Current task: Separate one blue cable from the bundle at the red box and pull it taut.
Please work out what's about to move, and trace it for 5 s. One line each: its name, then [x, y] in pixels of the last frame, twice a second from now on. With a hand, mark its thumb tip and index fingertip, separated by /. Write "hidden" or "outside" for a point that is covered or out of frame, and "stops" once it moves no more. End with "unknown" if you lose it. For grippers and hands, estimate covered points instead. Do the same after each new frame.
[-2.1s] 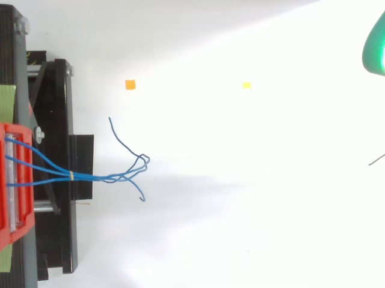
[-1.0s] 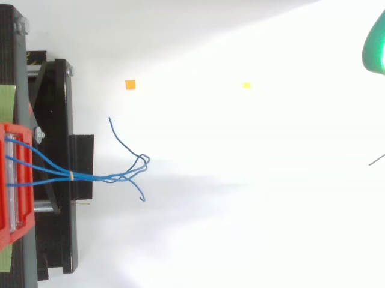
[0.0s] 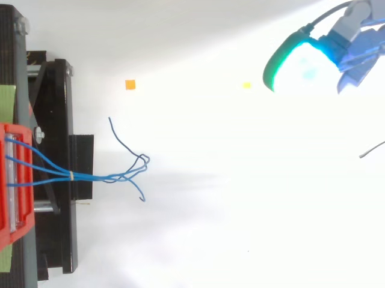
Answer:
blue cable: [89, 173] [89, 173] [89, 173] [89, 173] [89, 173] [89, 173] [89, 173] [88, 175] [87, 178] [91, 182] [93, 178]
blue cable: [81, 181] [81, 181] [81, 181] [81, 181] [81, 181] [81, 181] [81, 181] [81, 183] [81, 187] [82, 191] [83, 193]
robot hand with glowing fingertips: [384, 153]/[283, 98] [324, 165]/[234, 115] [271, 168]/[199, 125] [240, 170]/[177, 135] [212, 172]/[158, 143] [187, 173]/[135, 139] [154, 181]/[106, 151] [135, 196]/[88, 172] [122, 214]/[75, 196] [105, 226]/[63, 211] [101, 223]/[63, 210]

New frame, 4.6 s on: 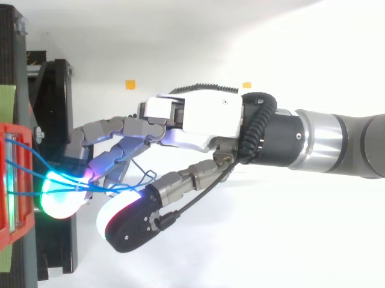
blue cable: [94, 175] [96, 169] [98, 164] [97, 167] [97, 175] [98, 176] [100, 172] [101, 169] [101, 165] [99, 162] [98, 162]
blue cable: [92, 183] [94, 177] [95, 172] [94, 178] [93, 189] [94, 190] [95, 186] [97, 182] [97, 178] [95, 174] [95, 172]
blue cable: [82, 192] [83, 193] [83, 194] [83, 198] [84, 207] [83, 208] [83, 205] [83, 201] [83, 198] [82, 196] [82, 200]
robot hand with glowing fingertips: [102, 228]/[60, 213] [101, 221]/[63, 209] [100, 213]/[66, 204] [96, 214]/[68, 210] [97, 226]/[74, 221] [97, 227]/[78, 223] [95, 219]/[80, 220] [92, 212]/[82, 216] [93, 204]/[85, 211] [95, 197]/[89, 206] [101, 202]/[93, 203]

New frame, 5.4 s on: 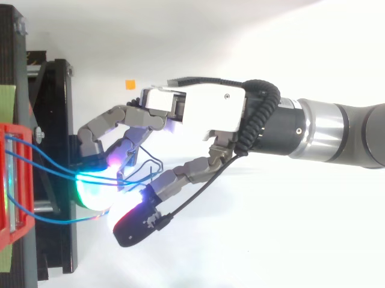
blue cable: [99, 164] [99, 166] [99, 169] [100, 172] [101, 175] [102, 175] [103, 176] [103, 177] [103, 178] [102, 179] [105, 182]
blue cable: [96, 175] [96, 176] [97, 180] [97, 183] [97, 187] [99, 190] [99, 192] [99, 192] [99, 193] [98, 195] [98, 201]
blue cable: [82, 211] [81, 221] [83, 217] [85, 213] [87, 209] [85, 213] [87, 212] [88, 212] [88, 211] [88, 214] [82, 237]
robot hand with glowing fingertips: [112, 223]/[99, 205] [98, 198]/[96, 207] [96, 206]/[94, 209] [93, 214]/[92, 212] [91, 222]/[90, 214] [102, 232]/[104, 218] [102, 229]/[109, 220] [99, 228]/[105, 220] [99, 233]/[98, 220] [93, 234]/[92, 222] [115, 259]/[102, 227]

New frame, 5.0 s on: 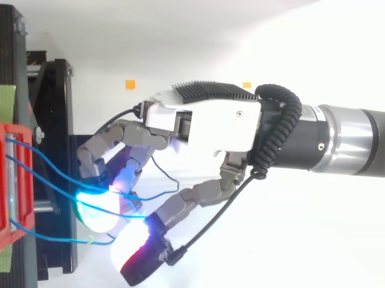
blue cable: [105, 182] [104, 183] [103, 168] [103, 160] [104, 157] [106, 159] [109, 146] [111, 137] [112, 129] [114, 122] [114, 125]
blue cable: [98, 201] [98, 202] [101, 176] [100, 170] [103, 166] [104, 164] [107, 154] [109, 147] [111, 139] [113, 129] [113, 134]
blue cable: [82, 237] [82, 233] [82, 233] [82, 233] [82, 232] [82, 233] [82, 229] [82, 227] stops
robot hand with glowing fingertips: [115, 259]/[102, 227] [96, 242]/[99, 228] [99, 253]/[94, 230] [102, 257]/[96, 229] [110, 259]/[104, 228] [115, 262]/[108, 229] [121, 226]/[115, 206] [128, 195]/[117, 185] [135, 161]/[120, 160] [142, 122]/[126, 132] [134, 126]/[123, 143]

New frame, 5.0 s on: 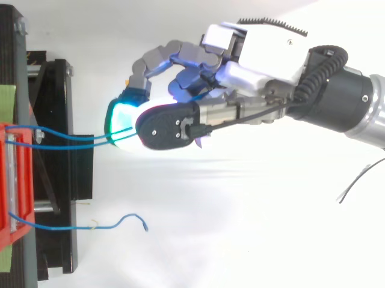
blue cable: [114, 125] [113, 154] [113, 169] [114, 169] [114, 169] [115, 169] [115, 170] [115, 172] [114, 168] [112, 162] [112, 157]
blue cable: [113, 134] [112, 167] [112, 182] [114, 191] [115, 201] [110, 209] [85, 209] [59, 209] [63, 206] [74, 203] [79, 200]
robot hand with glowing fingertips: [134, 126]/[123, 143] [128, 172]/[122, 180] [131, 194]/[125, 197] [141, 216]/[128, 206] [151, 237]/[131, 216] [158, 254]/[132, 223] [153, 250]/[126, 220] [148, 246]/[120, 218] [142, 237]/[117, 215] [135, 228]/[114, 212] [132, 220]/[111, 206]

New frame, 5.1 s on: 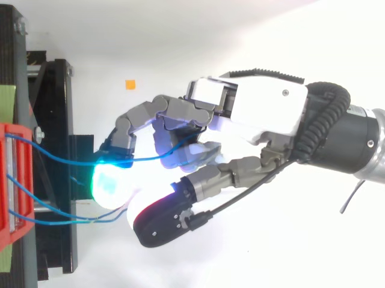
blue cable: [112, 156] [112, 157] [113, 145] [114, 140] [114, 143] [114, 146] [114, 149] [114, 152] [114, 152] [114, 151] [113, 155]
robot hand with glowing fingertips: [131, 219]/[110, 204] [127, 213]/[112, 199] [126, 178]/[114, 180] [126, 158]/[115, 170] [125, 159]/[116, 172] [124, 161]/[118, 175] [126, 175]/[122, 181] [126, 183]/[125, 185] [124, 171]/[125, 185] [124, 156]/[125, 185] [120, 174]/[124, 188]

